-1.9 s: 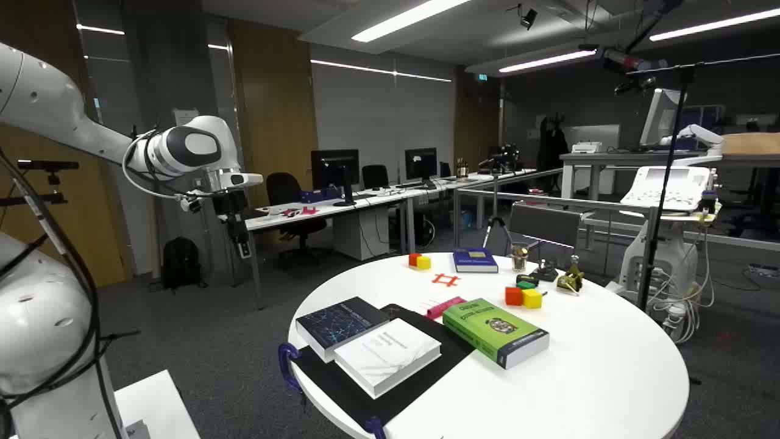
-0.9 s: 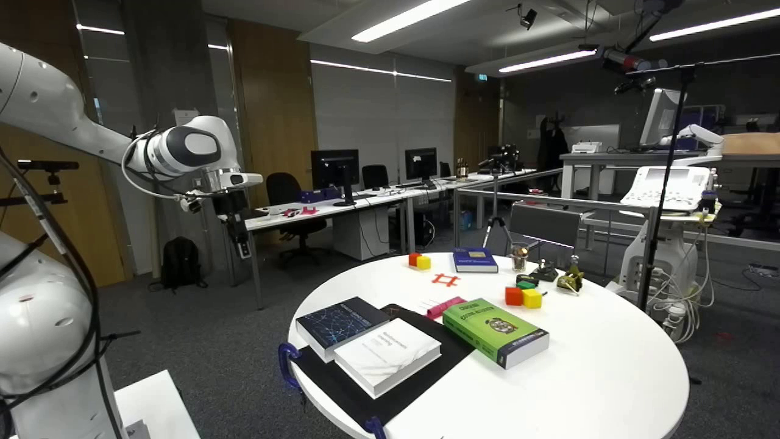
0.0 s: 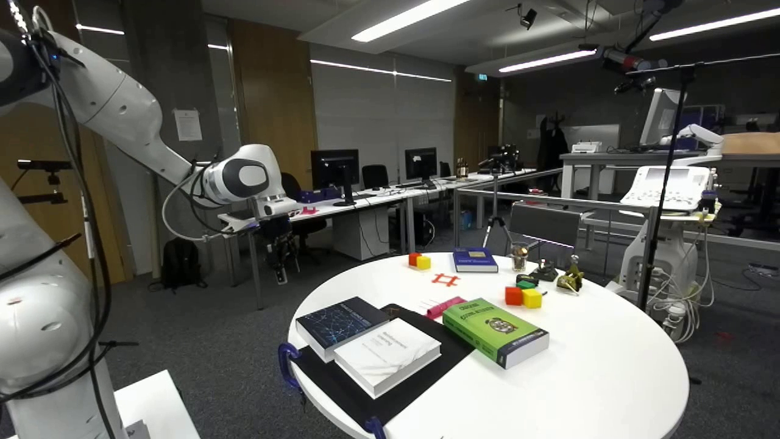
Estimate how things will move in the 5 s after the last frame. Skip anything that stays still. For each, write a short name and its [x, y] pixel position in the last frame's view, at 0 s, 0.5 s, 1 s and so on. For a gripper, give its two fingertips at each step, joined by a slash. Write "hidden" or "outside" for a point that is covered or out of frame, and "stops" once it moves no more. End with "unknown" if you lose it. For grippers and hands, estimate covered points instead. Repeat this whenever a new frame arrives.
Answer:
gripper: [285, 282]/[296, 272] [313, 290]/[331, 277] [330, 292]/[352, 279] [338, 298]/[361, 286] [345, 317]/[368, 304] [346, 321]/[370, 308] [362, 337]/[384, 319] [363, 343]/[384, 324] [366, 332]/[386, 314] [359, 330]/[381, 316] [358, 331]/[381, 317]

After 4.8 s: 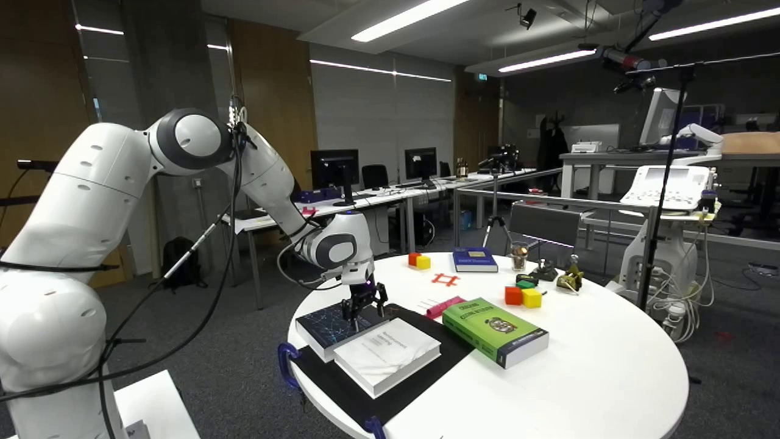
white book: [388, 356] [388, 356] [388, 356] [388, 356] [388, 356] [388, 356] [388, 356] [389, 357] [395, 363] [400, 368] [402, 371]
gripper: [358, 330]/[381, 316] [357, 335]/[381, 323] [357, 341]/[381, 328] [355, 340]/[378, 327] [350, 339]/[373, 326] [346, 339]/[369, 327] [348, 337]/[372, 325] [353, 340]/[377, 328] [359, 344]/[383, 331] [364, 349]/[388, 336] [369, 354]/[394, 340]

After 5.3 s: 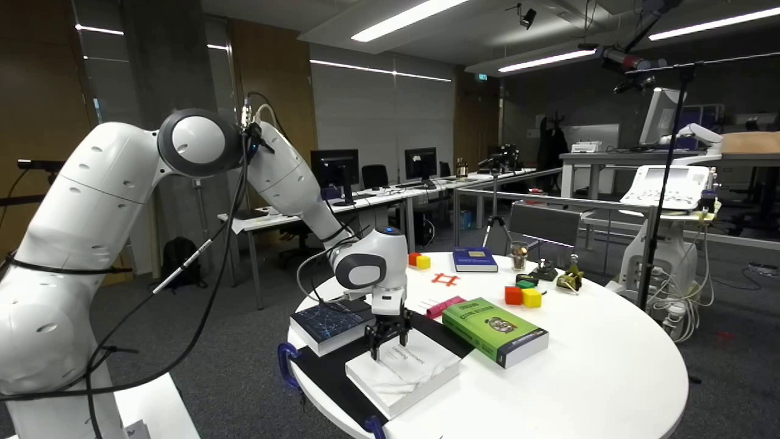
white book: [402, 371] [402, 371] [402, 371] [402, 371] [402, 371] [407, 375] [417, 383] [427, 392] [436, 399] stops
gripper: [378, 360]/[402, 345] [376, 356]/[399, 341] [364, 345]/[386, 331] [360, 347]/[383, 334] [361, 358]/[385, 346] [367, 359]/[392, 347] [377, 362]/[403, 349] [385, 370]/[412, 357] [392, 376]/[420, 363] [401, 377]/[432, 365] [405, 380]/[437, 368]

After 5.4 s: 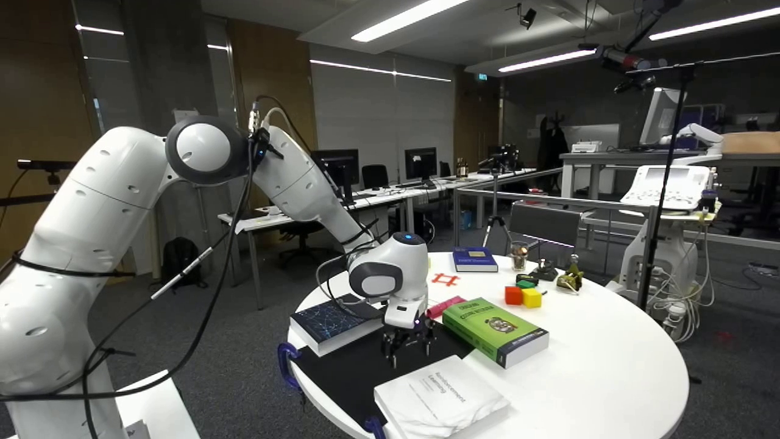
white book: [440, 402] [440, 402] [442, 404] [450, 411] [459, 421] [463, 426] [464, 429] stops
gripper: [396, 367]/[425, 355] [392, 370]/[421, 358] [395, 384]/[425, 373] [402, 389]/[434, 378] [409, 397]/[443, 387] [411, 400]/[446, 390] [412, 400]/[447, 392] [414, 402]/[450, 395] [415, 403]/[452, 398] [418, 392]/[454, 385] [430, 358]/[465, 347]

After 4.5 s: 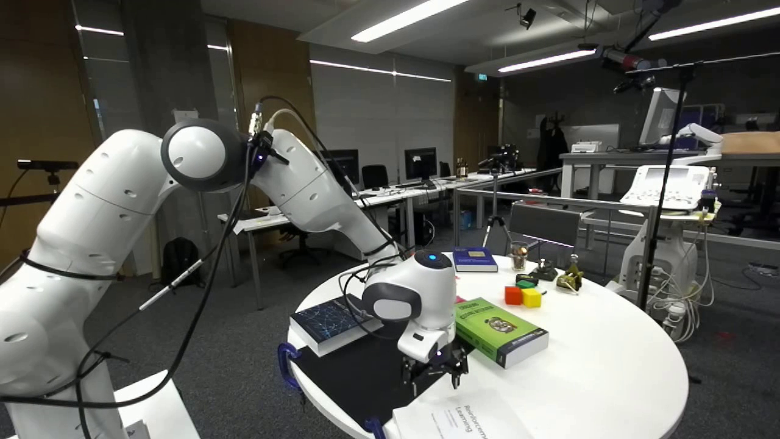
gripper: [417, 394]/[454, 387] [429, 360]/[465, 349] [435, 368]/[478, 352] [432, 411]/[496, 403] outside outside outside/[467, 414] outside/[434, 394] [399, 434]/[413, 368] stops

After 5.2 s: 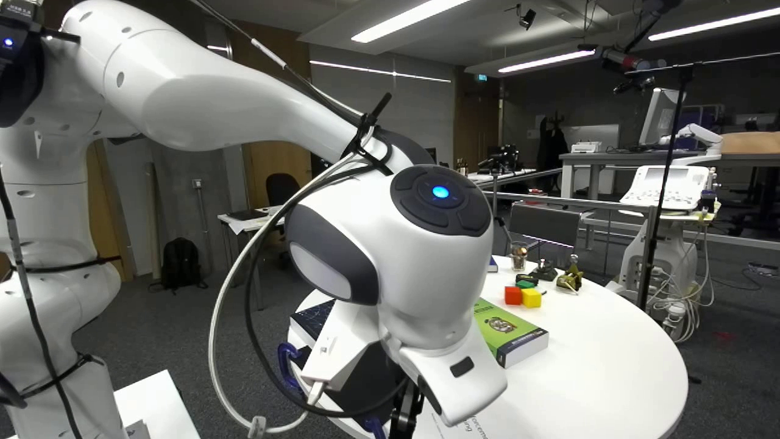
gripper: [404, 435]/[418, 370] [404, 436]/[418, 370] outside/[425, 378] outside/[439, 399] outside/[459, 418] outside outside outside outside outside outside

